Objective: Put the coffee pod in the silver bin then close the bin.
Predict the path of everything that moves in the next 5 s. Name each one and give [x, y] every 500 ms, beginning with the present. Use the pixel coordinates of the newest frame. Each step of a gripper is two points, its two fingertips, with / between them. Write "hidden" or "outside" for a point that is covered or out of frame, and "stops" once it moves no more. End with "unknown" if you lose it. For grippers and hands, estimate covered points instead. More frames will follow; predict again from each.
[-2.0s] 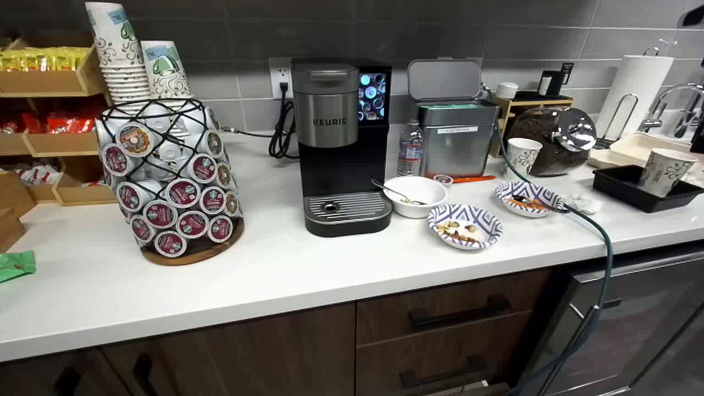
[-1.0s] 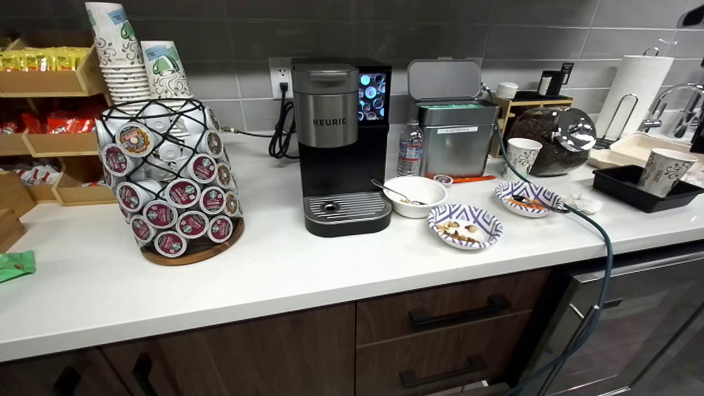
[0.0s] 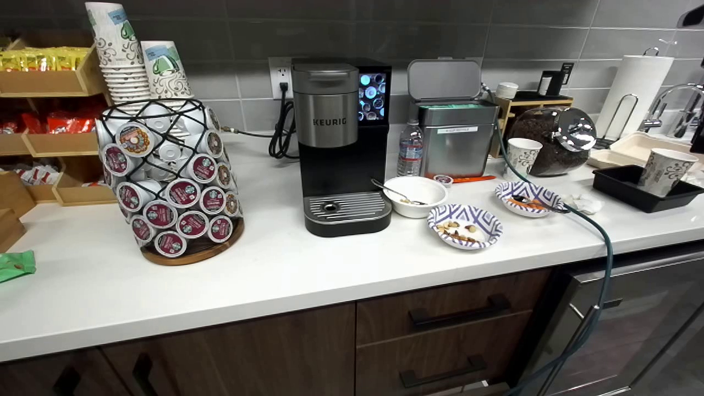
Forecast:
gripper: [699, 144]/[699, 153] [699, 144]/[699, 153] [661, 155]/[655, 160] [554, 144]/[533, 145] [506, 143]/[478, 146] [486, 148]/[457, 152] [481, 151]/[451, 154] [466, 159]/[437, 160] [461, 170]/[434, 172] [457, 175]/[432, 177] [448, 177]/[440, 178]

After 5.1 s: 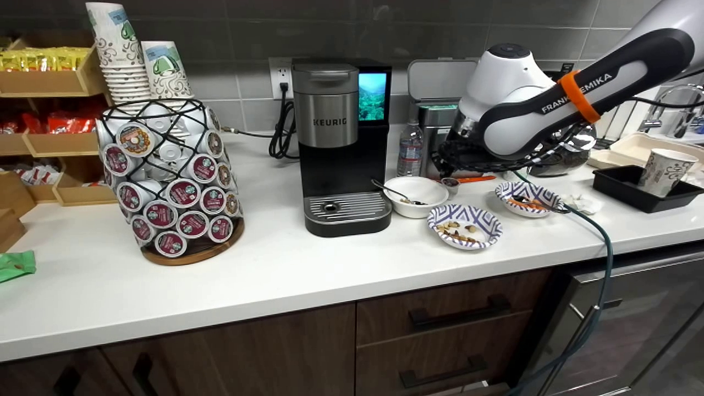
white coffee pod: [449, 187] [449, 187] [449, 187] [449, 187] [449, 187] [449, 187] [450, 182] [462, 157] [481, 107] [478, 74] [472, 72]
gripper: [446, 177]/[442, 177] [451, 174]/[441, 175] [468, 177]/[439, 180] [471, 178]/[439, 180] [472, 182]/[440, 182] [463, 184]/[440, 184] [458, 182]/[441, 182] [471, 154]/[454, 155] [498, 97]/[483, 94] [489, 73]/[473, 68] [485, 58]/[469, 51]

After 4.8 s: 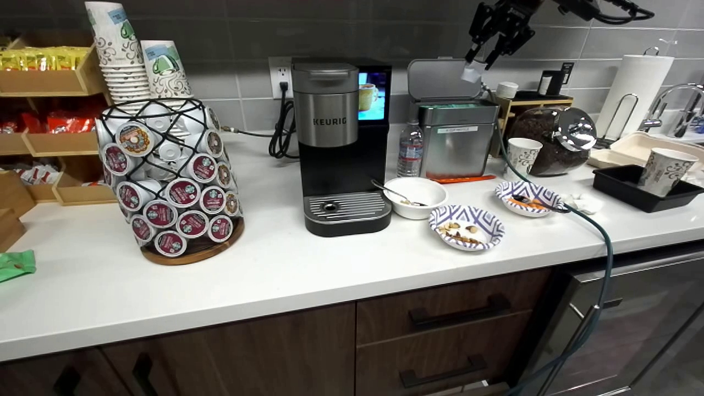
white coffee pod: [473, 72] [471, 72] [465, 86] hidden hidden hidden hidden hidden hidden hidden hidden
gripper: [486, 69]/[470, 63] [487, 61]/[471, 56] [475, 82]/[459, 79] [471, 101]/[455, 99] [478, 98]/[452, 95] [486, 76]/[456, 72] [487, 77]/[464, 75] [475, 79]/[452, 76] [499, 74]/[477, 68] [520, 70]/[501, 61] [507, 79]/[496, 63]

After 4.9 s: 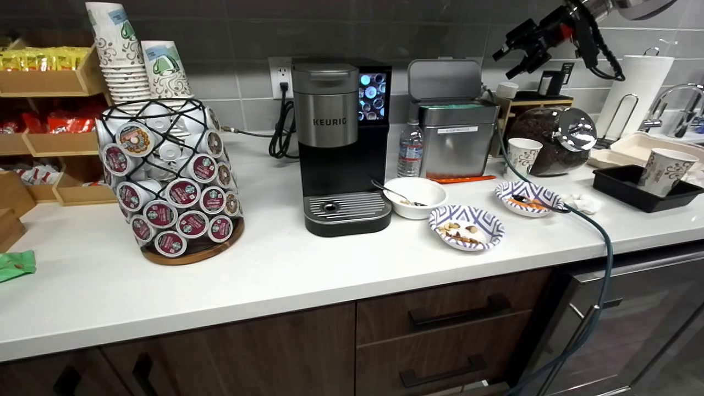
silver bin with hinged lid: [452, 120] [452, 120] [452, 120] [452, 120] [452, 120] [452, 120] [449, 121] [448, 121] [448, 121] [450, 132] [451, 139]
gripper: [508, 78]/[495, 62] [502, 89]/[495, 70] [496, 72]/[492, 52] [481, 75]/[474, 59] [482, 69]/[474, 54] [484, 71]/[476, 56] [474, 76]/[467, 61] [479, 69]/[471, 55] [468, 76]/[460, 63] [469, 83]/[464, 68] [502, 93]/[502, 72]

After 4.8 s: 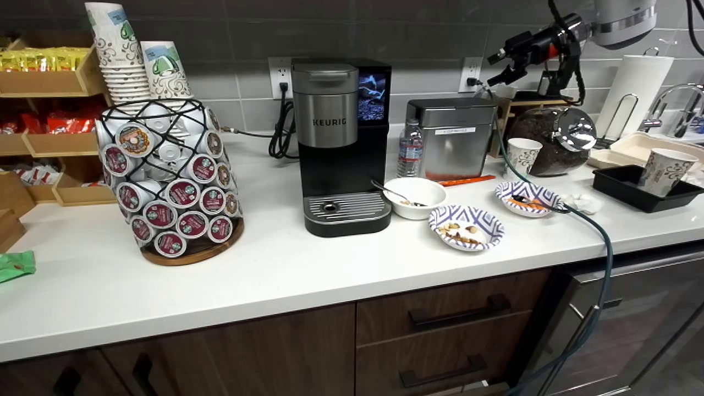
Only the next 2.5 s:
gripper: [489, 86]/[489, 66] [509, 93]/[509, 72] [508, 75]/[503, 55] [509, 82]/[503, 62] [544, 89]/[550, 71] [601, 101]/[620, 86]

